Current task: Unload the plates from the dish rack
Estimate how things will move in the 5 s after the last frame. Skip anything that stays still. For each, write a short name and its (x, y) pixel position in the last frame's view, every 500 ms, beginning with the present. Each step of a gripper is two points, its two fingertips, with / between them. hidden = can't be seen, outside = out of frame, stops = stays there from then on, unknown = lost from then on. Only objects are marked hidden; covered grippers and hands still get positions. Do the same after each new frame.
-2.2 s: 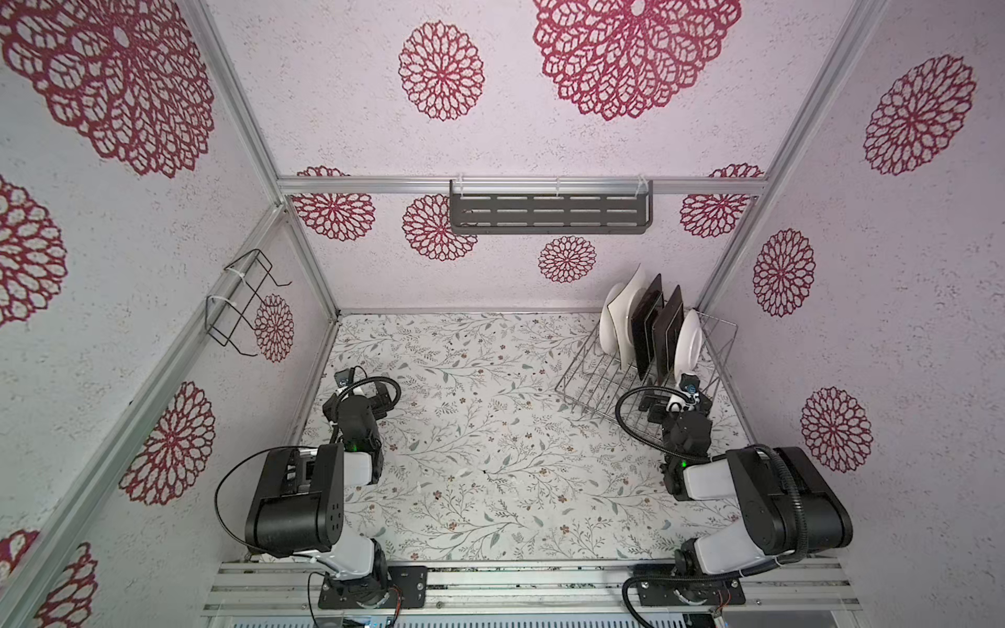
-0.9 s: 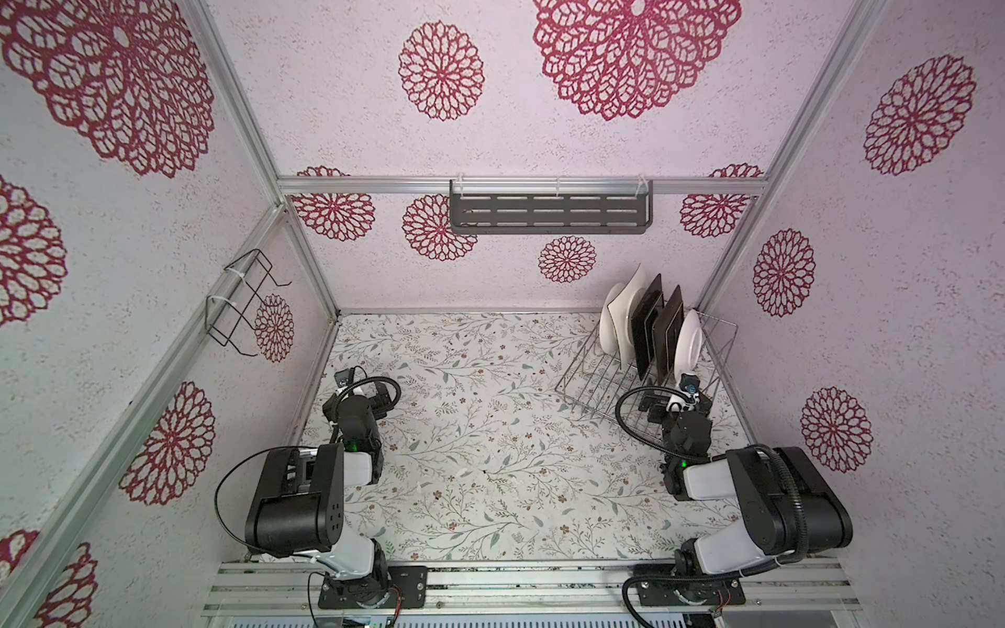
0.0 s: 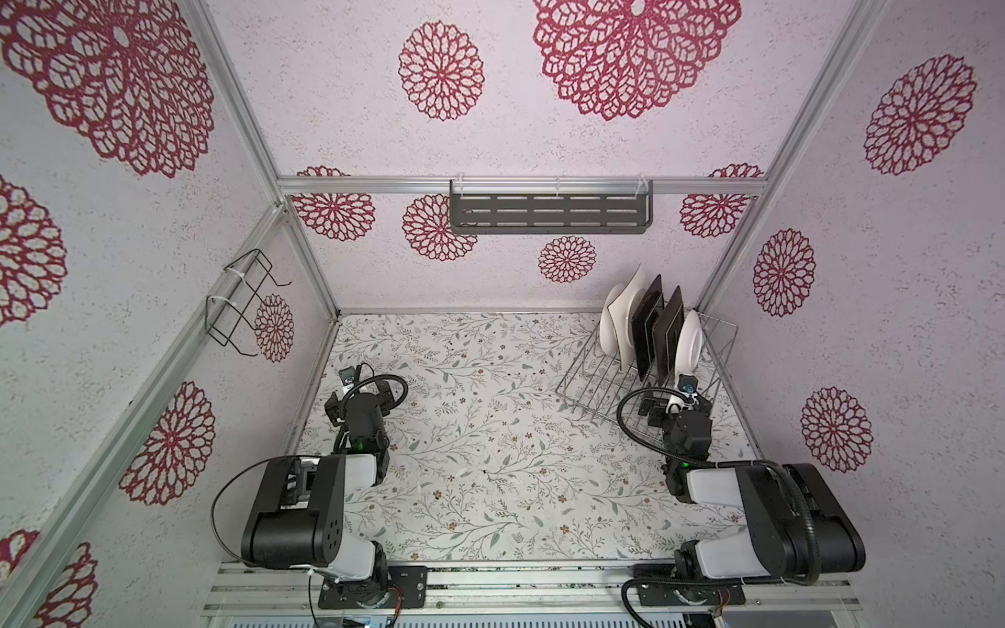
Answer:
robot's left gripper: (335, 395)/(375, 380) (348, 379)/(392, 364) (386, 402)/(425, 388) (404, 403)/(442, 389) (407, 396)/(445, 382) (411, 400)/(450, 388) (417, 397)/(455, 385) (419, 396)/(457, 385) (421, 394)/(459, 383) (427, 393)/(465, 383) (430, 392)/(468, 382)
robot's right gripper: (649, 386)/(692, 392) (637, 366)/(682, 369) (633, 336)/(680, 345) (602, 335)/(642, 342) (593, 326)/(619, 332) (586, 307)/(603, 310) (586, 305)/(604, 305) (583, 294)/(614, 285) (584, 317)/(617, 311) (598, 327)/(627, 324) (603, 327)/(628, 327)

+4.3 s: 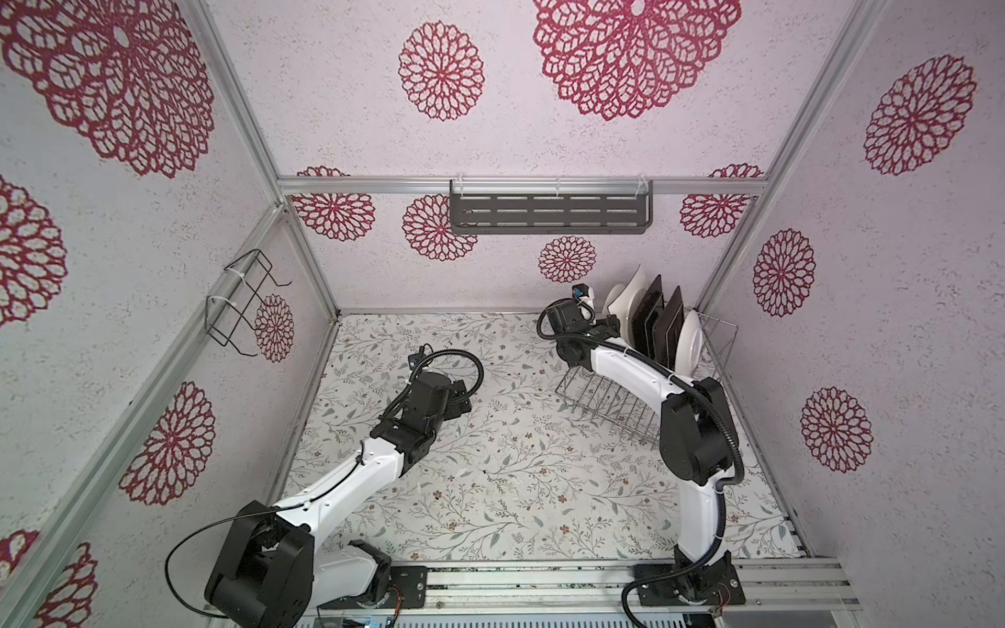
robot's right gripper: (589, 326)/(619, 322) (602, 327)/(629, 326) (611, 326)/(634, 327) (613, 324)/(632, 326) (620, 319)/(632, 321) (627, 316)/(633, 317) (628, 316)/(633, 317) (627, 316)/(632, 316) (626, 314)/(630, 314) (622, 309)/(626, 309) (620, 306)/(624, 306)

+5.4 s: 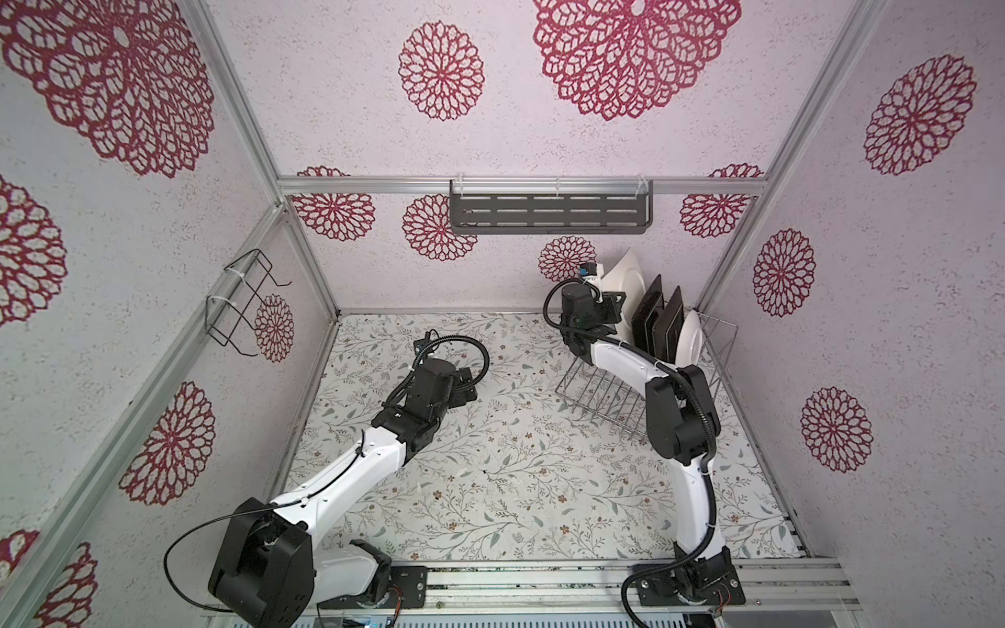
white square plate: (620, 297) (616, 283) (613, 277) (612, 273) (611, 270) (603, 275) (595, 280) (591, 299) (571, 339) (551, 361) (548, 352)
robot's left gripper: (429, 382)/(468, 373) (427, 378)/(467, 368) (423, 374)/(464, 364) (419, 373)/(461, 363) (416, 375)/(457, 363) (416, 377)/(458, 366) (411, 378)/(453, 367) (409, 379)/(451, 366) (417, 380)/(456, 366) (426, 379)/(460, 364) (441, 387)/(467, 369)
robot's right gripper: (620, 294)/(624, 293) (616, 280)/(621, 279) (614, 271)/(619, 270) (608, 266)/(613, 265) (614, 262)/(619, 261) (606, 264)/(611, 264) (595, 265)/(600, 264) (591, 272)/(598, 272) (579, 312)/(587, 312) (574, 343)/(580, 344) (579, 344)/(583, 346)

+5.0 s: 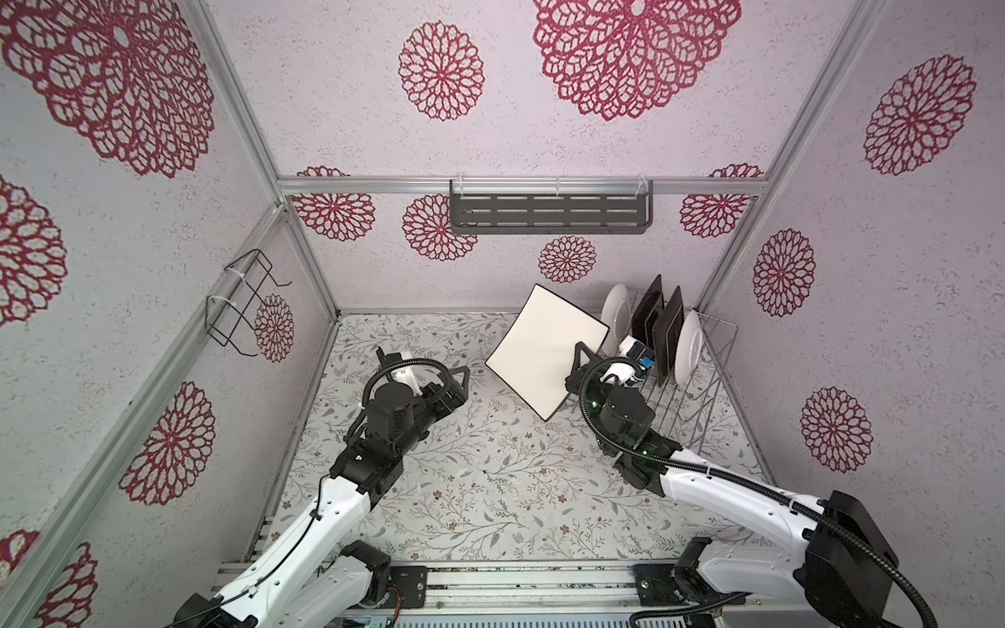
white square plate: (548, 352) (541, 350) (533, 361) (523, 363) (524, 354) (520, 347) (496, 342) (454, 336) (422, 349) (397, 363) (385, 369)
robot's left gripper: (441, 387)/(467, 369) (470, 383)/(486, 364) (483, 382)/(494, 364) (495, 382)/(502, 371) (498, 372)/(500, 369) (493, 359)/(494, 356) (470, 355)/(471, 351) (430, 352)/(431, 348) (410, 374)/(411, 370) (383, 381)/(384, 377) (367, 392)/(367, 388)
robot's right gripper: (579, 344)/(583, 346) (575, 348)/(578, 350) (567, 363)/(570, 365) (558, 365)/(560, 367) (559, 361)/(561, 363) (556, 350)/(560, 357) (546, 331)/(551, 348) (535, 336)/(542, 357) (541, 348)/(555, 367) (526, 346)/(549, 360) (523, 357)/(547, 369)

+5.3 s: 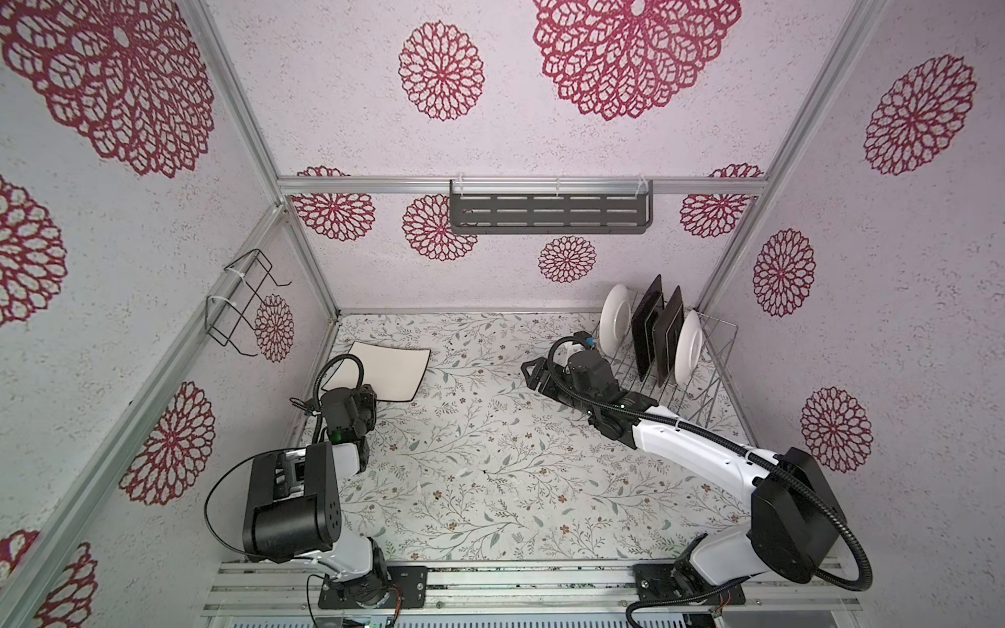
robot's left gripper: (368, 390)/(367, 386) (363, 386)/(362, 381) (366, 389)/(365, 384) (366, 391)/(366, 386) (366, 389)/(364, 378) (370, 399)/(367, 377) (371, 405)/(368, 377) (372, 412)/(371, 380) (374, 424)/(372, 390) (378, 418)/(385, 385) (394, 398)/(416, 371)
robot's right gripper: (523, 366)/(548, 378) (524, 369)/(550, 380) (524, 369)/(550, 381) (523, 374)/(550, 386) (519, 380)/(548, 391) (519, 380)/(548, 392) (523, 381)/(555, 392) (524, 381)/(557, 391) (528, 383)/(562, 391) (547, 379)/(586, 386) (583, 360)/(627, 369)

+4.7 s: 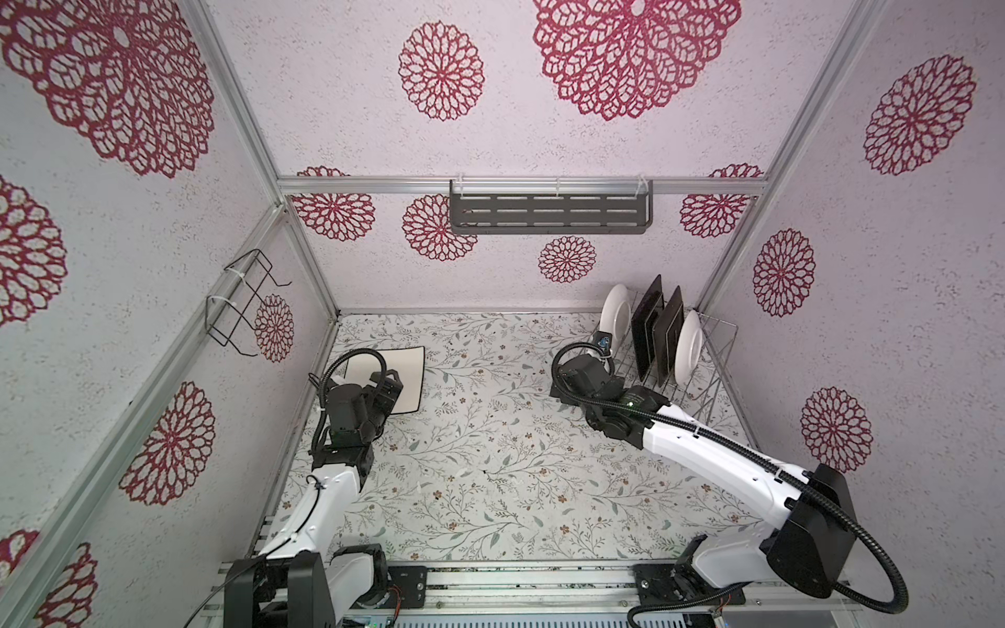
robot's left gripper: (382, 403)/(395, 372) (402, 402)/(426, 378) (416, 404)/(441, 382) (416, 405)/(441, 382) (416, 405)/(441, 383) (419, 406)/(445, 384) (420, 405)/(445, 383) (421, 405)/(446, 382) stops
robot's right gripper: (559, 373)/(600, 381) (586, 355)/(630, 364) (596, 349)/(635, 354) (605, 346)/(638, 350) (612, 343)/(641, 348) (613, 337)/(641, 342) (617, 338)/(643, 342) (623, 337)/(647, 341) (629, 338)/(652, 342) stops

